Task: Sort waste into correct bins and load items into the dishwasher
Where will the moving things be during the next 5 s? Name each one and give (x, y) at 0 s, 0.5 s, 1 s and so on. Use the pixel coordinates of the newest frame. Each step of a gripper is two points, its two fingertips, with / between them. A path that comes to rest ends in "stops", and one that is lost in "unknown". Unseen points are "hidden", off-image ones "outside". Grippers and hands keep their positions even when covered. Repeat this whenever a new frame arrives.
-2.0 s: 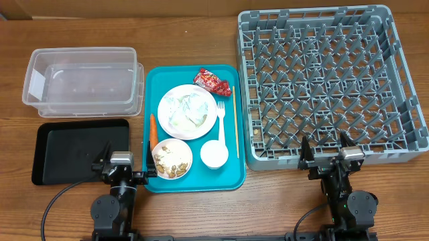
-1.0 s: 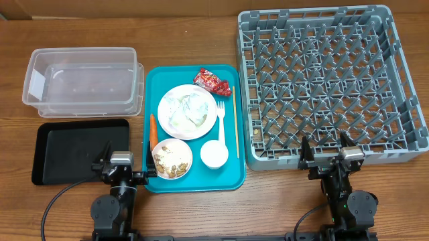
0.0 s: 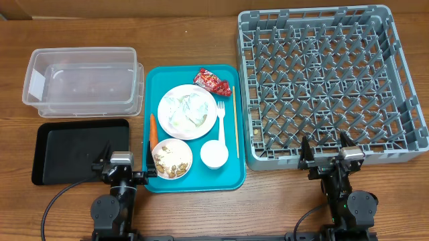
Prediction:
robot's left gripper: (111, 142)/(147, 142) (111, 142)/(147, 142) (111, 142)/(147, 142) (111, 142)/(147, 142) (119, 141)/(153, 142) (127, 143)/(154, 141) (132, 139)/(162, 145) (125, 129)/(159, 134) (130, 98)/(165, 93) (189, 104)/(221, 104) (201, 107)/(216, 106)

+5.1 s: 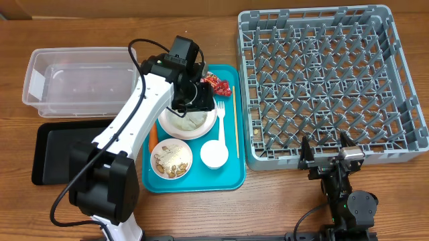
robot's left gripper: (197, 107)/(212, 106) (194, 108)/(200, 108) (192, 106)/(201, 105) (191, 115)/(201, 113) (195, 114)/(196, 114) (196, 114)/(196, 114) (199, 106)/(199, 106) (198, 87)/(198, 87) (161, 69)/(161, 69) (118, 67)/(118, 67) (84, 78)/(84, 78)

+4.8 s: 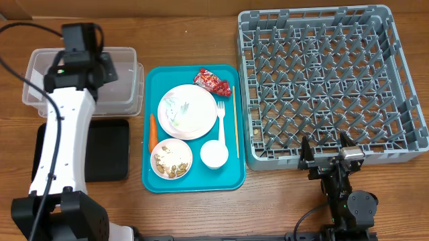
robot's left gripper: (93, 71)/(93, 71) (89, 87)/(89, 87) (87, 96)/(87, 96) (85, 94)/(89, 92) (79, 76)/(79, 76) (140, 82)/(141, 82) (170, 99)/(186, 97) (168, 109)/(200, 106) (162, 105)/(195, 103) (161, 107)/(192, 106) (159, 104)/(190, 103)

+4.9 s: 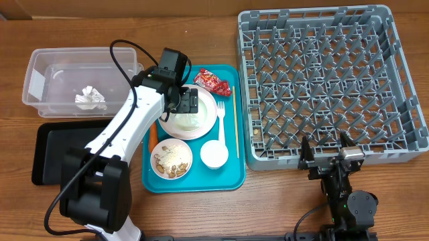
crumpled white napkin: (181, 112) (181, 112) (181, 112) (181, 112) (181, 112) (183, 115) (183, 115) (184, 114) (166, 97) (129, 85) (97, 88)
robot's left gripper: (159, 105)/(190, 104) (161, 103)/(192, 101) (161, 105)/(192, 103) (161, 107)/(192, 106) (163, 106)/(192, 104) (172, 106)/(183, 106) (176, 107)/(178, 107) (179, 109)/(179, 109) (173, 77)/(173, 77) (106, 79)/(106, 79) (80, 77)/(80, 77)

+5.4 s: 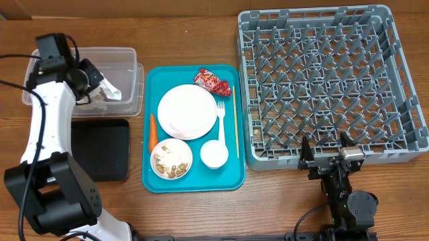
crumpled white napkin: (104, 88) (108, 86) (112, 84) (115, 83) (112, 81) (112, 81) hidden (112, 81) stops
robot's left gripper: (90, 82)/(92, 80) (104, 80)/(105, 79) (114, 77)/(116, 76) (112, 79)/(119, 74) (112, 83)/(130, 72) (131, 41)/(146, 33) (191, 55)/(208, 53) (196, 69)/(216, 67) (207, 77)/(228, 79) (208, 82)/(230, 90) (208, 81)/(229, 96)

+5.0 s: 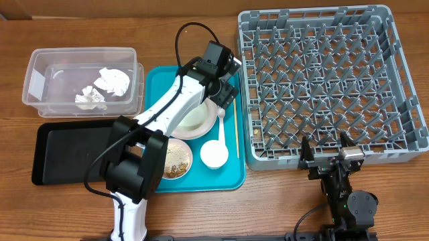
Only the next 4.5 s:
robot's left gripper: (208, 81)/(229, 96) (208, 86)/(228, 101) (208, 87)/(225, 101) (209, 88)/(220, 96) (213, 89)/(217, 93) (215, 90)/(215, 90) (209, 84)/(222, 94) (209, 83)/(223, 93) (207, 81)/(223, 93) (210, 84)/(217, 89)

